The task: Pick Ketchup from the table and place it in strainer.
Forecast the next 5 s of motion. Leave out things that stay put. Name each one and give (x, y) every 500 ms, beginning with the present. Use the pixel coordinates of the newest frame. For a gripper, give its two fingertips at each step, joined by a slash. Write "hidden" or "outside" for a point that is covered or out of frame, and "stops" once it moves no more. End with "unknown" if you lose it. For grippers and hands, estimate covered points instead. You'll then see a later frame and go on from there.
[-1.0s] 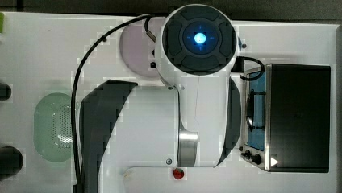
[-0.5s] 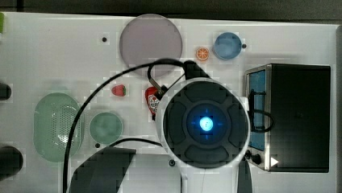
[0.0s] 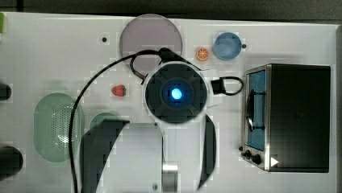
red ketchup bottle: hidden hidden hidden (156, 106) (157, 103) (158, 100) (152, 95) (125, 99) (86, 112) (66, 118) (62, 124)
gripper: (185, 106)/(157, 88) (176, 108)/(151, 105) (173, 107)/(150, 111) (173, 112)/(152, 115) (168, 112)/(154, 115) (173, 108)/(158, 110) (169, 101)/(151, 105) (137, 109)/(119, 112) (83, 122)/(64, 124) (59, 129)/(39, 129) (71, 134)/(48, 131)

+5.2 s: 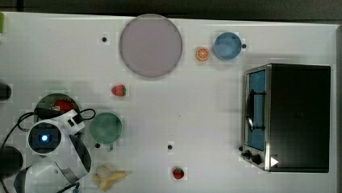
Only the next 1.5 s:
gripper: (72, 133)/(47, 130) (77, 116)/(49, 111) (144, 103)/(118, 86) (201, 124)/(178, 95)

